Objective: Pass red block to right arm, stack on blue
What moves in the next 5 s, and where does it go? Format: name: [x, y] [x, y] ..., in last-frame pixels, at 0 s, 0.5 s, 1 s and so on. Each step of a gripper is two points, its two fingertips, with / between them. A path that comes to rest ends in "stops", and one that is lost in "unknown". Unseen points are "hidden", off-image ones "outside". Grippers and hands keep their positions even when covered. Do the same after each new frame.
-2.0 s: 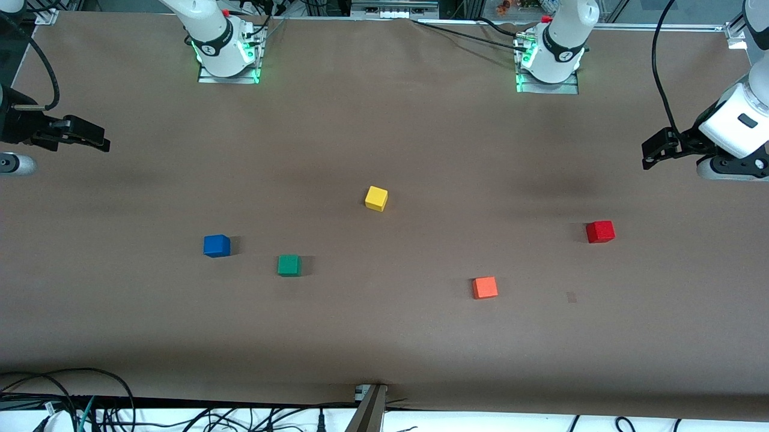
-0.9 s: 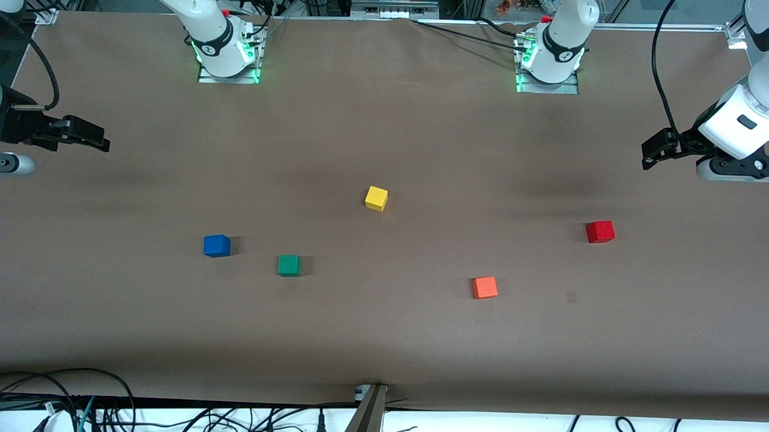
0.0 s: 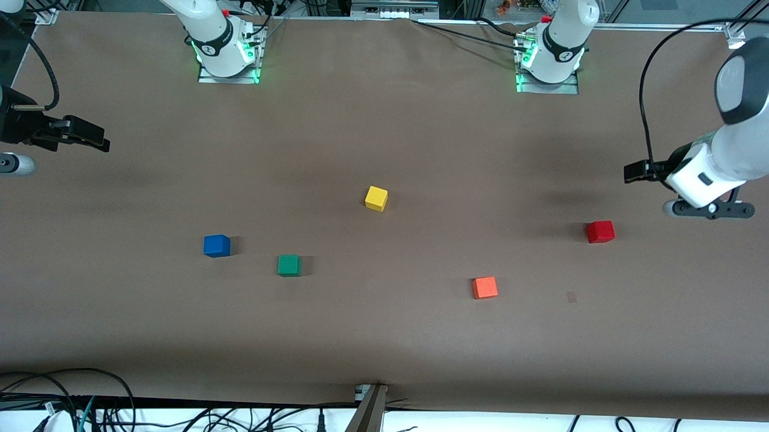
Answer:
red block: [600, 232] [600, 232] [600, 232] [600, 232] [602, 237] [606, 245] [608, 252] [591, 250] [574, 248] [541, 246] [464, 234]
robot's left gripper: [627, 179]/[670, 181] [610, 223]/[648, 223] [595, 240]/[629, 240] [586, 234]/[617, 234] [589, 234]/[607, 234] [596, 244]/[616, 248] [593, 248]/[612, 257] [570, 240]/[584, 254] [560, 238]/[568, 257] [527, 236]/[532, 259] [454, 226]/[456, 250]
robot's right gripper: [59, 147]/[106, 147] [59, 147]/[106, 148] [59, 147]/[106, 148] [59, 147]/[106, 148] [59, 147]/[106, 148] [59, 147]/[106, 148] [72, 156]/[118, 156] [101, 168]/[144, 166] [199, 192]/[228, 187] [273, 211]/[285, 210] [358, 220]/[367, 224]

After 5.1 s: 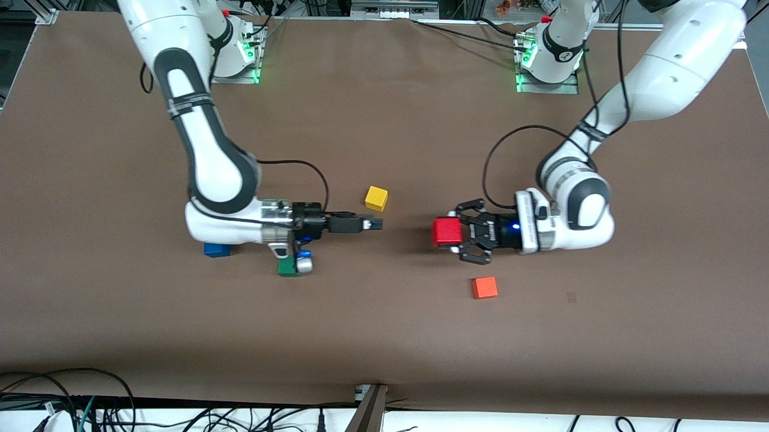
red block: [447, 232] [430, 229] [413, 226] [412, 227] [416, 233] [417, 237] [413, 234] [408, 230] [403, 226] stops
robot's left gripper: [438, 223]/[440, 246] [414, 220]/[417, 244] [400, 216]/[403, 240] [401, 217]/[403, 241] [404, 224]/[408, 248] [405, 229]/[409, 253] [401, 225]/[404, 249] [393, 219]/[396, 243] stops
robot's right gripper: [372, 219]/[381, 223] [389, 219]/[400, 222] [398, 220]/[411, 221] [399, 220]/[412, 221] [402, 221]/[415, 221] [412, 223]/[418, 222] [408, 224]/[418, 222] [396, 234]/[410, 224] [394, 239]/[407, 227] [396, 243]/[410, 231] [404, 244]/[413, 236]

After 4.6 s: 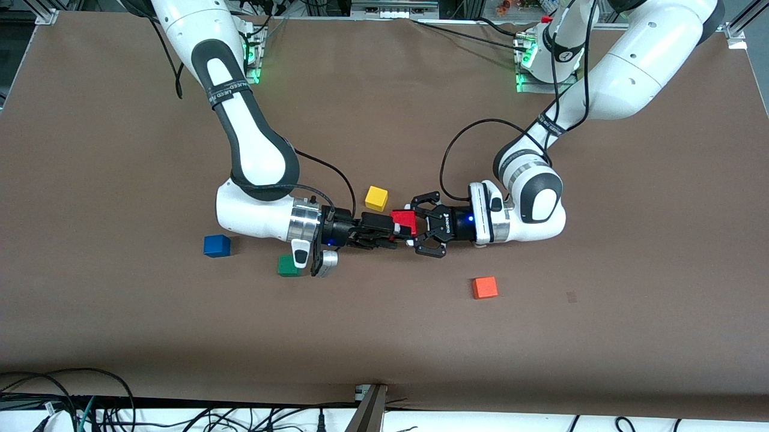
red block: [404, 223] [404, 224] [400, 227] [374, 235] [302, 249] [238, 248] [217, 239] [205, 235] stops
robot's left gripper: [392, 215]/[394, 239] [392, 216]/[394, 240] [393, 213]/[395, 241] [410, 208]/[412, 250] [454, 211]/[454, 252] [501, 202]/[502, 242] [531, 194]/[542, 233] [580, 168]/[614, 198] [629, 159]/[676, 168] [639, 157]/[687, 158] [640, 165]/[687, 166]
robot's right gripper: [397, 244]/[411, 233] [404, 244]/[413, 236] [403, 244]/[412, 237] [380, 256]/[391, 247] [295, 268]/[309, 259] [227, 265]/[246, 257] [186, 254]/[207, 249] [189, 247]/[210, 245] [193, 246]/[214, 245] [200, 248]/[221, 247] [194, 250]/[215, 248]

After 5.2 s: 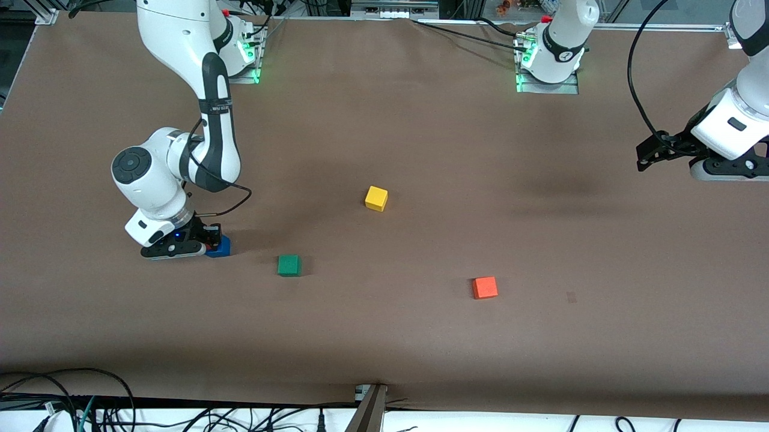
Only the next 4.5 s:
robot's right gripper: [192, 251]/[213, 249] [197, 252]/[218, 250] [193, 253]/[220, 251] [181, 249]/[216, 245] [163, 246]/[197, 241] [166, 243]/[201, 240] [135, 209]/[175, 207] [80, 154]/[126, 153] [57, 124]/[106, 123] [68, 115]/[116, 116]

